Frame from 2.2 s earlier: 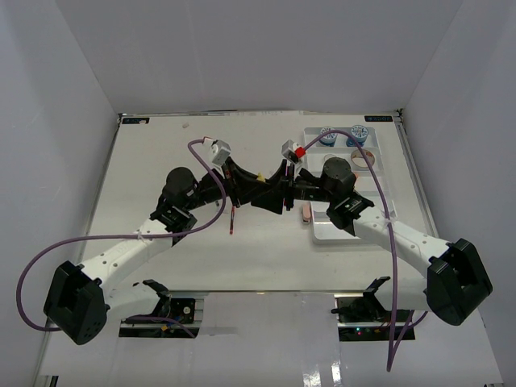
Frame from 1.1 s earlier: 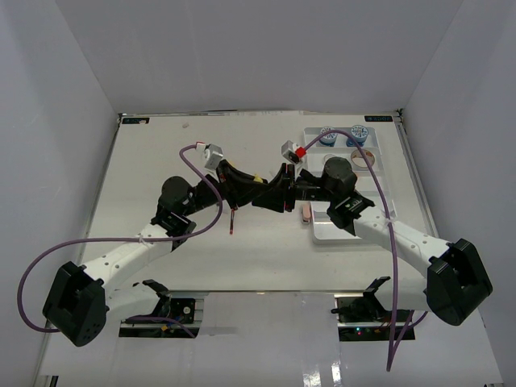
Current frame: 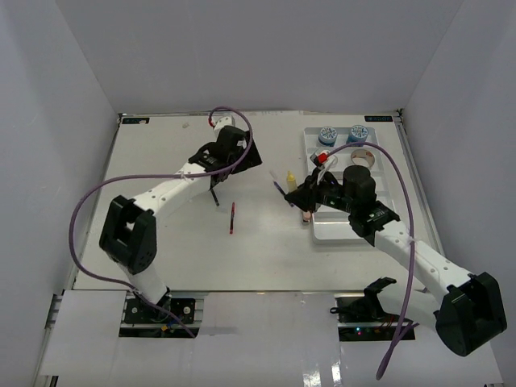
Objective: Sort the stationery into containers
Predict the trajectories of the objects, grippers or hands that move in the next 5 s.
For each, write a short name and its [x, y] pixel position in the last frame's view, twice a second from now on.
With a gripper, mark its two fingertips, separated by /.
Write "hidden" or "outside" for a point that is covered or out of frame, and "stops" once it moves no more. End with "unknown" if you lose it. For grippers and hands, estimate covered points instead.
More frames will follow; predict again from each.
yellow highlighter: [292, 185] [297, 189] [299, 192] [302, 194] [306, 196] [309, 200] [310, 201] [311, 201] [311, 201] stops
robot's left gripper: [233, 165]/[256, 157] [219, 167]/[237, 161] [224, 167]/[233, 164] [228, 173]/[233, 173] [259, 198]/[263, 203] [258, 213]/[261, 221] [251, 202]/[263, 222] [245, 212]/[266, 214] [252, 227]/[270, 219] [256, 224]/[270, 214] [252, 215]/[266, 205]
robot's right gripper: [285, 195]/[287, 193] [290, 200]/[292, 198] [291, 202]/[294, 200] [294, 204]/[296, 201] [298, 206]/[301, 203] [301, 211]/[304, 208] [301, 212]/[304, 209] [303, 210]/[306, 207] [304, 212]/[307, 209] stops

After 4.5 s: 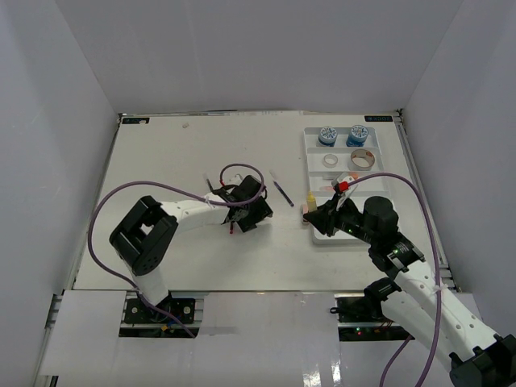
yellow highlighter: [312, 204] [312, 205] [312, 206] [312, 206] [312, 206] [312, 207] [312, 207] [312, 208] [305, 206] [298, 203] [291, 201]
yellow highlighter cap: hidden hidden [258, 216] [259, 216] [258, 216] [259, 216] [259, 216] [259, 216] [263, 200] [269, 183] [274, 166]
robot's left gripper: [255, 225]/[270, 215] [252, 216]/[266, 205] [251, 215]/[264, 206] [255, 212]/[266, 208] [254, 213]/[266, 210] [254, 206]/[268, 208] [257, 205]/[271, 209] [257, 210]/[268, 214] [259, 211]/[266, 213] [269, 171]/[276, 171] [271, 155]/[278, 154]
robot's right gripper: [304, 214]/[307, 211] [304, 214]/[307, 211] [304, 215]/[307, 213] [304, 216]/[307, 213] [304, 216]/[307, 213] [304, 217]/[307, 214] [304, 218]/[307, 215] [304, 219]/[307, 216] [303, 220]/[306, 217] [295, 219]/[298, 217] [284, 213]/[286, 211]

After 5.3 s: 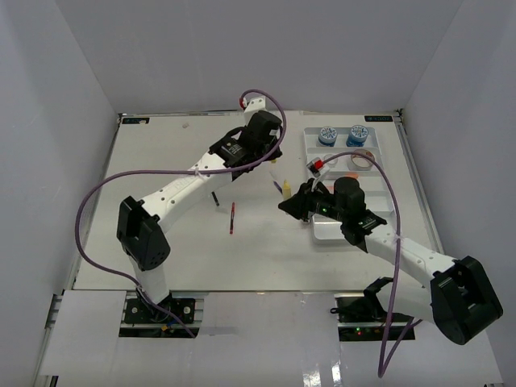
yellow highlighter: [287, 193] [280, 182] [279, 182] [279, 181] [278, 180] [278, 180] [278, 178] hidden [282, 177] [279, 176] [276, 179]
robot's left gripper: [269, 149]/[277, 147] [273, 151]/[281, 149] [275, 149]/[282, 147] [273, 153]/[280, 152] [273, 154]/[281, 153] [272, 158]/[280, 157] [272, 160]/[279, 159] [271, 166]/[286, 164] [261, 174]/[290, 173] [239, 146]/[265, 156] [267, 144]/[282, 157]
robot's right gripper: [279, 205]/[281, 203] [272, 194]/[274, 192] [270, 193]/[273, 192] [271, 193]/[273, 191] [270, 192]/[272, 190] [269, 190]/[272, 188] [268, 190]/[270, 188] [270, 185]/[272, 183] [273, 185]/[275, 183] [270, 186]/[271, 182] [268, 191]/[268, 188]

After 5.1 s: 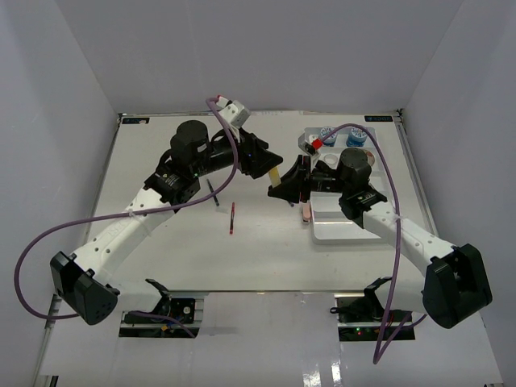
yellow highlighter: [276, 179] [276, 178] [276, 178] [276, 178] [275, 177] [273, 174] [275, 172] [275, 170] [279, 178] [304, 180] [351, 177]
yellow highlighter cap: hidden hidden hidden [272, 164] [272, 163] [270, 161] [271, 158] [271, 157] [275, 164] [303, 167] [357, 167]
robot's left gripper: [269, 145]/[283, 158] [278, 149]/[286, 158] [281, 152]/[286, 158] [283, 154]/[284, 156] [282, 154]/[284, 156] [281, 151]/[282, 153] [281, 149]/[282, 151] [281, 147]/[282, 149] [282, 149]/[288, 157] [254, 136]/[276, 143] [199, 166]/[224, 164]
robot's right gripper: [268, 191]/[268, 188] [268, 190]/[268, 187] [268, 190]/[268, 187] [268, 192]/[268, 188] [267, 192]/[267, 189] [266, 188]/[266, 185] [268, 185]/[268, 182] [268, 183]/[268, 181] [271, 189]/[271, 186] [282, 200]/[284, 199] [339, 187]/[341, 189]

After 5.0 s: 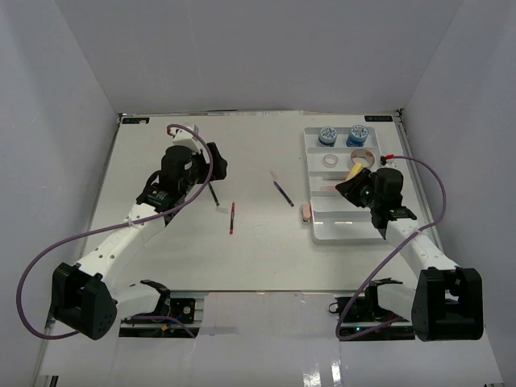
yellow highlighter cap: [357, 167] hidden hidden hidden hidden hidden hidden hidden [364, 184] hidden hidden
robot's left gripper: [201, 164]/[226, 162] [194, 175]/[218, 173] [192, 174]/[217, 172] [192, 174]/[217, 172] [192, 174]/[217, 172] [192, 174]/[217, 172] [190, 174]/[216, 172] [194, 191]/[215, 186] [204, 193]/[218, 189] [210, 194]/[215, 192] [210, 182]/[211, 182]
robot's right gripper: [337, 186]/[339, 188] [347, 178]/[349, 181] [346, 182]/[347, 185] [343, 179]/[345, 185] [343, 177]/[346, 186] [341, 169]/[345, 179] [287, 157]/[298, 155] [269, 187]/[279, 182] [280, 190]/[301, 179] [293, 194]/[316, 184] [293, 194]/[316, 184]

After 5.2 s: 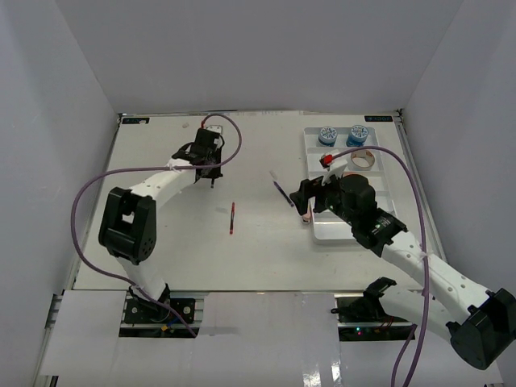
dark green pen: [214, 173] [262, 170] [275, 182] [276, 181] [319, 186] [339, 196] [336, 201] [334, 198] [333, 198] [333, 198] hidden
robot's left gripper: [214, 173]/[216, 173] [258, 176]/[259, 177] [271, 185]/[272, 186] [273, 185]/[274, 187] [256, 170]/[275, 190] [203, 177]/[226, 180] [198, 176]/[221, 178] [197, 176]/[221, 178] [196, 181]/[220, 181] stops
robot's right gripper: [290, 194]/[312, 185] [270, 175]/[292, 169] [271, 168]/[285, 167] [280, 167]/[282, 167] [324, 172]/[325, 172] [351, 185]/[353, 186] [348, 189]/[354, 194] [355, 184]/[373, 200] [326, 179]/[351, 182] [280, 189]/[298, 181] [283, 205]/[292, 201]

